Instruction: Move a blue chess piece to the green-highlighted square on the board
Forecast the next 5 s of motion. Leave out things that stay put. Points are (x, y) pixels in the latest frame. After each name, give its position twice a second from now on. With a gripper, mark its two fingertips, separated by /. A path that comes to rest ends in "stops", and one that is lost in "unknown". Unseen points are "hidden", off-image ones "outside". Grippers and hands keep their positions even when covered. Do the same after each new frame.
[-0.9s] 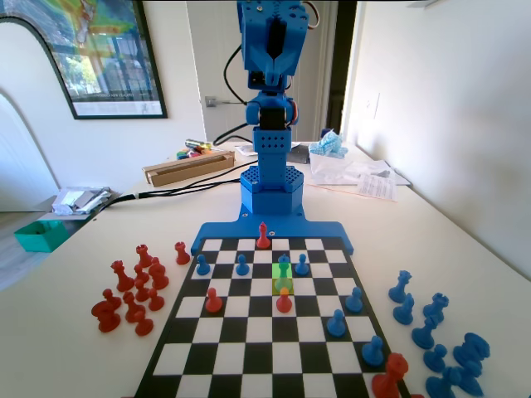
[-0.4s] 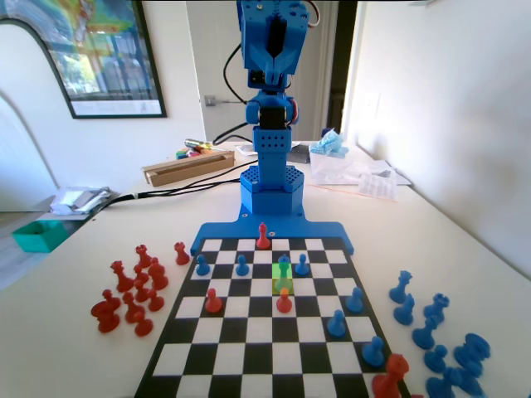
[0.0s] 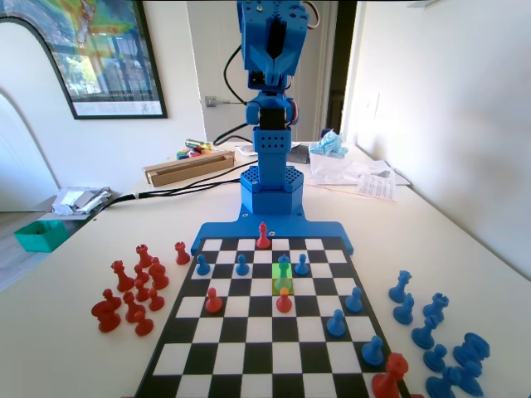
gripper: (266, 104)/(266, 104) (276, 76)/(276, 76) (274, 109)/(274, 109) (281, 193)/(281, 193) (287, 241)/(296, 236) (283, 254)/(298, 247) (277, 263)/(292, 255) (273, 272)/(288, 264) (277, 280)/(292, 272) (276, 291)/(290, 284) (277, 293)/(286, 288)

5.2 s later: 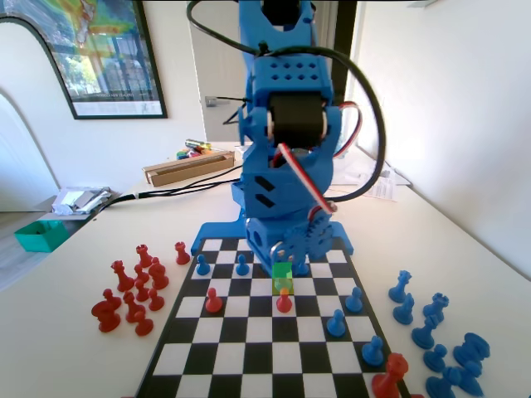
blue chess king: (283, 275) (283, 270) (282, 253) (282, 255) (282, 260) stops
gripper: (281, 294)/(286, 291) (279, 283)/(283, 281) (278, 260)/(281, 259) (278, 271)/(281, 269) (278, 275)/(282, 273) (278, 273)/(287, 268) (279, 234)/(293, 228) (276, 113)/(301, 113) (270, 89)/(281, 90) (270, 105)/(270, 105) (267, 107)/(268, 107)

